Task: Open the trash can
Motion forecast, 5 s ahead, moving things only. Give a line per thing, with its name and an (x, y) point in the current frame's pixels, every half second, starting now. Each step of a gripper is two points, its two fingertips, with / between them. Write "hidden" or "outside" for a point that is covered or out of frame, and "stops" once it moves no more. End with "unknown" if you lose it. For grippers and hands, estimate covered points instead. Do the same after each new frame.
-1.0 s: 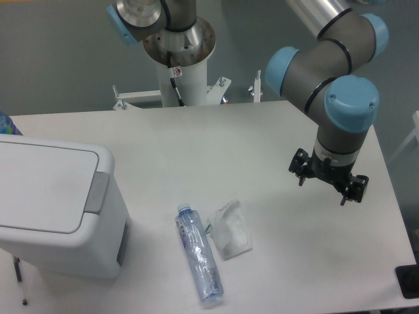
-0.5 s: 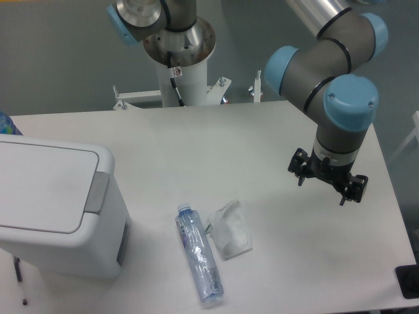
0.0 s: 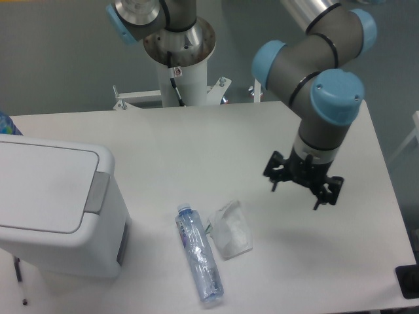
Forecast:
gripper: (315, 205)/(277, 188) (275, 214)/(233, 203) (218, 205)/(172, 189) (160, 198)/(112, 178) (143, 213)/(94, 194) (145, 217)/(97, 199) (145, 216)/(98, 198) (146, 217)/(98, 200) (146, 218)/(98, 200) (198, 217)/(148, 203) (282, 224)/(233, 214)

